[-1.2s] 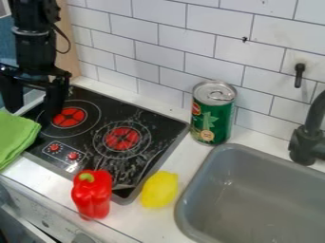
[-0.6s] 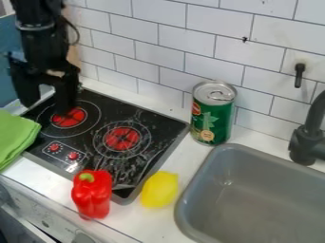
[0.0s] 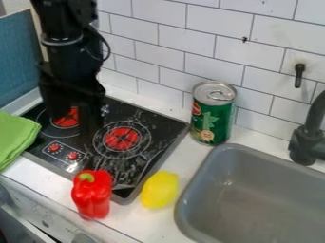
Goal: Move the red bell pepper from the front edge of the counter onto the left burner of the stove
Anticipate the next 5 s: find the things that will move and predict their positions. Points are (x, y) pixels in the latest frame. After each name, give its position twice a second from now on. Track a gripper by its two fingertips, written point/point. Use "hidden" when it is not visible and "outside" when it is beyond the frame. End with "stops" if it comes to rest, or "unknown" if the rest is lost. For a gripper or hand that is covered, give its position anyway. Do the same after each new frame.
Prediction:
red bell pepper: (92, 194) (92, 194) (92, 194) (91, 195) (89, 197) (89, 194) (87, 168) (78, 140) (68, 112) (63, 100) (61, 99)
black robot gripper: (58, 119)/(90, 136) (66, 135)/(93, 153) (79, 157)/(101, 176) (82, 169)/(104, 188) (78, 175)/(97, 190) (80, 169)/(91, 179) (79, 143)/(89, 153) (69, 117)/(78, 126) (59, 92)/(68, 99) (52, 82)/(65, 89) (46, 83)/(67, 90)

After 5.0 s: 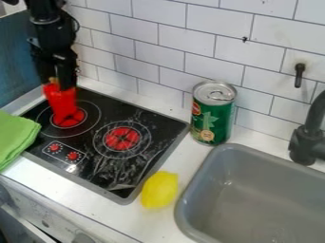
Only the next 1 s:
black robot gripper: (46, 83)/(67, 90) (63, 76)/(88, 90) (103, 99)/(127, 113)

